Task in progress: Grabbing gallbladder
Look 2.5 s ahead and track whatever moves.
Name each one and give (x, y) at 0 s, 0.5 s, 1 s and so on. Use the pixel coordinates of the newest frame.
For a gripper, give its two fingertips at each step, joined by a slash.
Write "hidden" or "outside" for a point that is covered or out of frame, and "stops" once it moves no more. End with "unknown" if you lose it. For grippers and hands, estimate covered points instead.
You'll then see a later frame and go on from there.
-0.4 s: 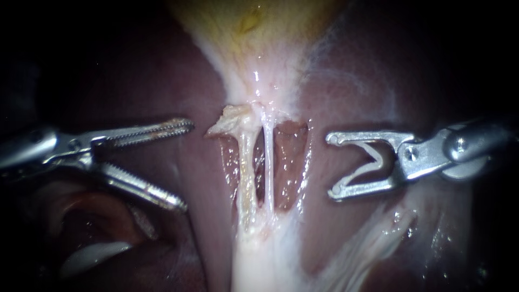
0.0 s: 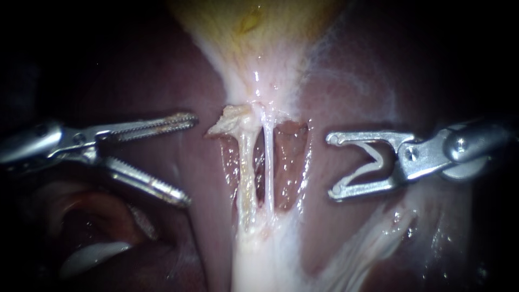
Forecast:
left gripper: (196, 119)/(190, 202) (230, 105)/(228, 169) (241, 112)/(241, 137) (230, 117)/(231, 123) (213, 114)/(215, 120) (203, 112)/(204, 118)

